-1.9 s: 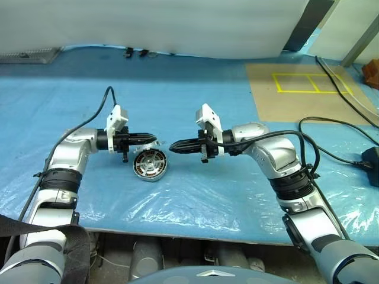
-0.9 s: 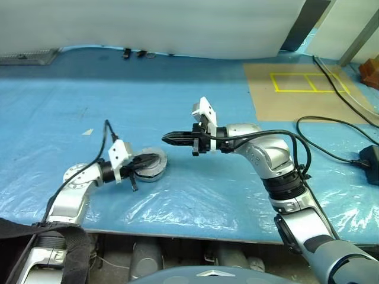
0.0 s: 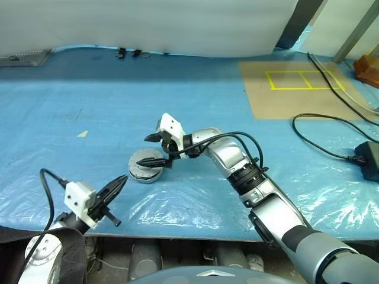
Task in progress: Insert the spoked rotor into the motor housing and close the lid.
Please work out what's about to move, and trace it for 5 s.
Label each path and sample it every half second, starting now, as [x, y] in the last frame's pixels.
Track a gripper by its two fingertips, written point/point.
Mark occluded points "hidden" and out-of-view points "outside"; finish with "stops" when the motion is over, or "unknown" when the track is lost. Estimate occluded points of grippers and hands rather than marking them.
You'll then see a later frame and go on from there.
left gripper: [126, 175]/[127, 177] [116, 180]/[118, 182] [119, 175]/[121, 177] [122, 173]/[124, 175] [130, 164]/[132, 167] [143, 159]/[146, 161] [146, 158]/[148, 161] [146, 158]/[148, 160] [144, 157]/[146, 159] [138, 153]/[139, 156] [125, 146]/[127, 148]
right gripper: [144, 140]/[136, 163] [145, 148]/[139, 172] [143, 150]/[138, 172] [142, 151]/[137, 171] [142, 151]/[138, 171] [145, 148]/[138, 172] [151, 141]/[144, 165] [164, 144]/[154, 158] [165, 154]/[157, 157] [158, 162]/[153, 158] [159, 162]/[155, 156]

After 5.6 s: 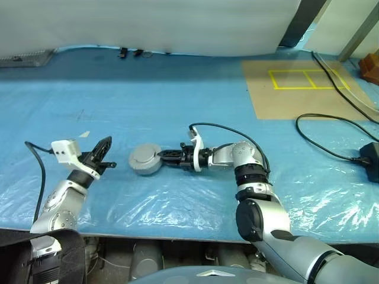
round silver motor housing: [146, 160] [148, 129] [134, 123] [131, 125] [127, 132] [127, 133] [127, 125] [118, 125] [102, 127] [96, 124] [80, 136]
round silver lid: [145, 156] [148, 125] [133, 120] [130, 124] [126, 130] [126, 131] [126, 123] [117, 123] [101, 125] [96, 122] [80, 133]
left gripper: [110, 137]/[111, 139] [125, 139]/[126, 143] [133, 131]/[132, 139] [130, 128]/[130, 138] [130, 125]/[129, 137] [130, 127]/[129, 138] [129, 120]/[128, 131] [119, 119]/[119, 130] [102, 120]/[103, 130] [95, 115]/[96, 126] [83, 125]/[85, 137]
right gripper: [159, 161]/[158, 154] [161, 132]/[160, 126] [149, 127]/[147, 122] [146, 129]/[143, 124] [144, 135]/[140, 130] [144, 135]/[141, 130] [144, 128]/[140, 123] [143, 121]/[140, 116] [142, 112]/[138, 108] [140, 108]/[137, 104] [140, 111]/[137, 108]

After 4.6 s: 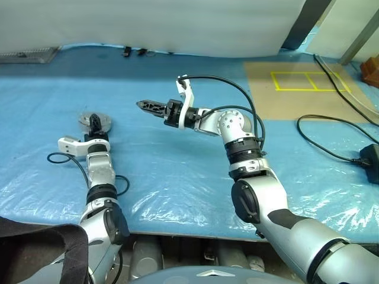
round silver motor housing: [95, 124] [76, 140] [76, 143] [78, 142] [84, 137] [97, 127] [100, 121] stops
round silver lid: [95, 121] [76, 137] [76, 140] [78, 139] [84, 134] [97, 124] [100, 118] stops
left gripper: [94, 114]/[95, 125] [80, 128]/[82, 140] [80, 130]/[82, 143] [79, 130]/[81, 142] [81, 131]/[83, 141] [95, 119]/[96, 130] [97, 110]/[99, 122] [94, 112]/[100, 122] [93, 120]/[108, 125] [114, 125]/[135, 131] [140, 130]/[159, 144]
right gripper: [140, 107]/[136, 104] [140, 112]/[137, 109] [140, 120]/[137, 117] [140, 124]/[136, 121] [141, 125]/[137, 122] [140, 125]/[137, 122] [141, 124]/[137, 121] [141, 123]/[137, 120] [154, 118]/[148, 121] [185, 119]/[174, 133] [200, 131]/[189, 151]

